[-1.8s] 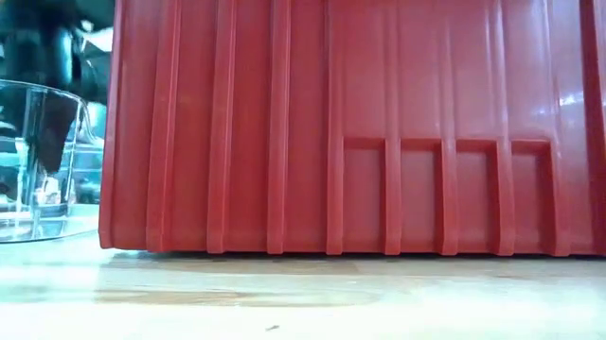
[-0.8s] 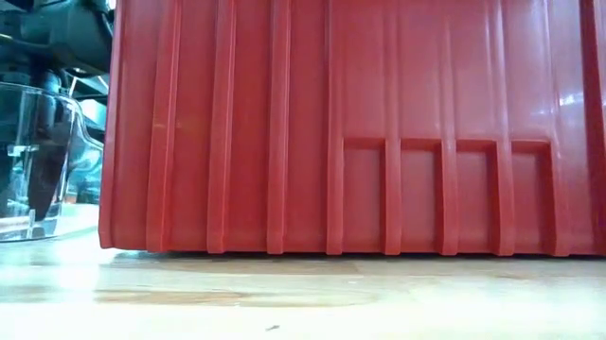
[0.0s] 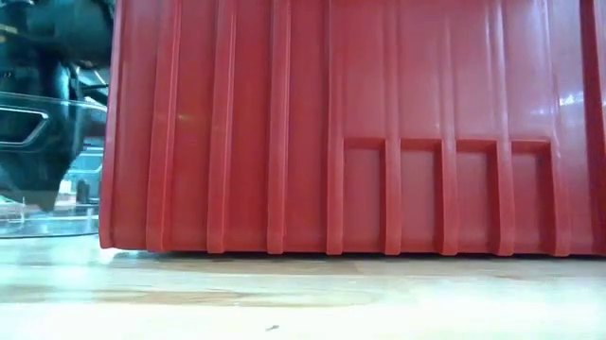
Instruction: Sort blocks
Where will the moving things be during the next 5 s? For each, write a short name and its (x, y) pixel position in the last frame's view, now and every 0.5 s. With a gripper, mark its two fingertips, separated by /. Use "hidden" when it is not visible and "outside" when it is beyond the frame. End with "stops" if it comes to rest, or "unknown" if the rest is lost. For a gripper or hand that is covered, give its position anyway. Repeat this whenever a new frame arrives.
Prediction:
black robot gripper: (49, 211)/(38, 206) (38, 185)/(11, 187) outside outside outside outside outside outside outside outside outside

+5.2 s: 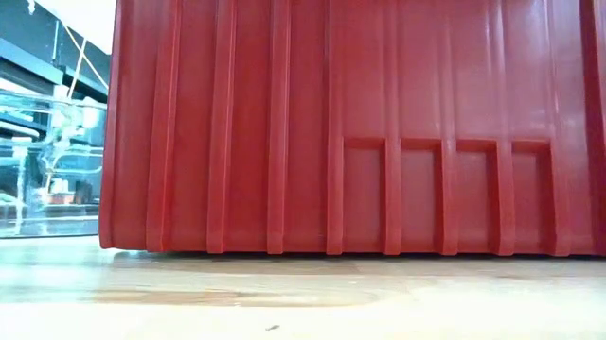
black robot gripper: outside outside outside outside outside outside (64, 144)/(42, 146) outside (17, 145)/(4, 144) outside outside

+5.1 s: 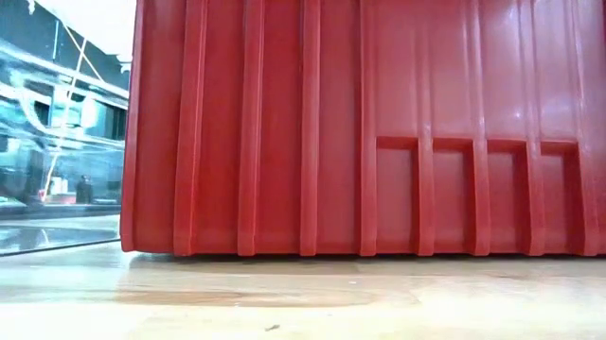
clear plastic container: (61, 157) (62, 169) (64, 170) (64, 170) (66, 174) stops

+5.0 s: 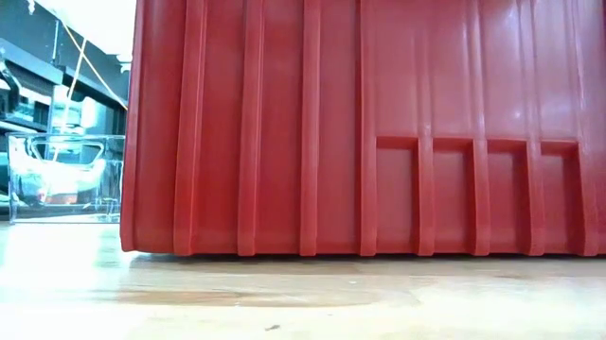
red ribbed plastic bin: (367, 127) (367, 127) (367, 127) (367, 127) (367, 127) (367, 127) (367, 127) (367, 127) (367, 127) (359, 131) (337, 131)

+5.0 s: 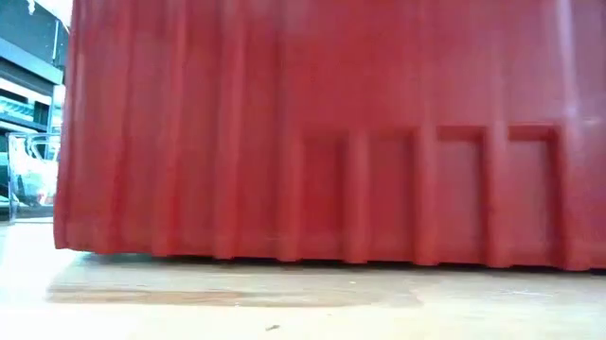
red ribbed plastic bin: (337, 131) (329, 131) (329, 131) (317, 130) (311, 138) (308, 142) stops

